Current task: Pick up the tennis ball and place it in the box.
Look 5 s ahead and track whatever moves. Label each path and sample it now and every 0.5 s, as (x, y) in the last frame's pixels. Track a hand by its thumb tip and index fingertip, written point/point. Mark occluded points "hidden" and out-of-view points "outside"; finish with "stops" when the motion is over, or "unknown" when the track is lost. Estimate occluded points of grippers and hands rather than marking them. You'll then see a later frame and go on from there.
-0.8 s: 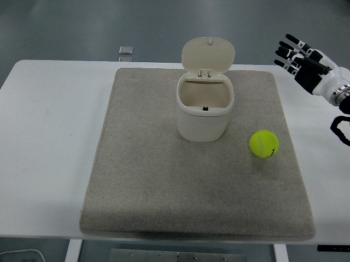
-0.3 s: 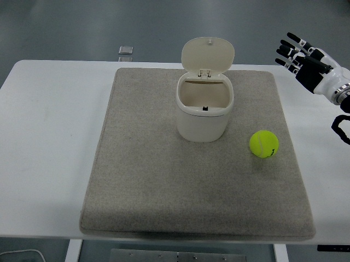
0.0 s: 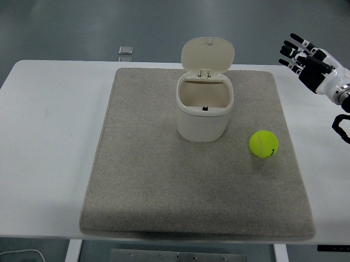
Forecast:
yellow tennis ball: (264, 144) (264, 144) (264, 144) (264, 144) (264, 144) (264, 144) (264, 144) (264, 144) (264, 145) (270, 135) (267, 104)
black and white robot hand: (283, 47)/(291, 35) (285, 49)/(294, 35) (289, 54)/(297, 34) (287, 83)/(286, 47) (289, 119)/(275, 82) (288, 150)/(265, 113) (278, 164)/(257, 128) (269, 165)/(249, 129) (266, 161)/(249, 134) (270, 151)/(255, 125) (268, 122)/(250, 95)

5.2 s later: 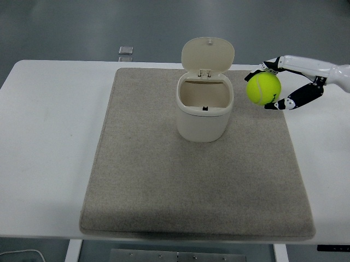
yellow tennis ball: (264, 88) (206, 87) (204, 85) (210, 86) (213, 88) (209, 92) (208, 105) (212, 105) stops
black and white robot hand: (265, 107)/(245, 79) (210, 106)/(186, 77) (208, 104)/(185, 76) (213, 104)/(192, 76) (215, 106)/(194, 79) (217, 109)/(192, 71) (220, 110)/(194, 66) (251, 103)/(223, 57) (280, 71)/(270, 33) (288, 59)/(284, 29) (280, 58)/(281, 37)

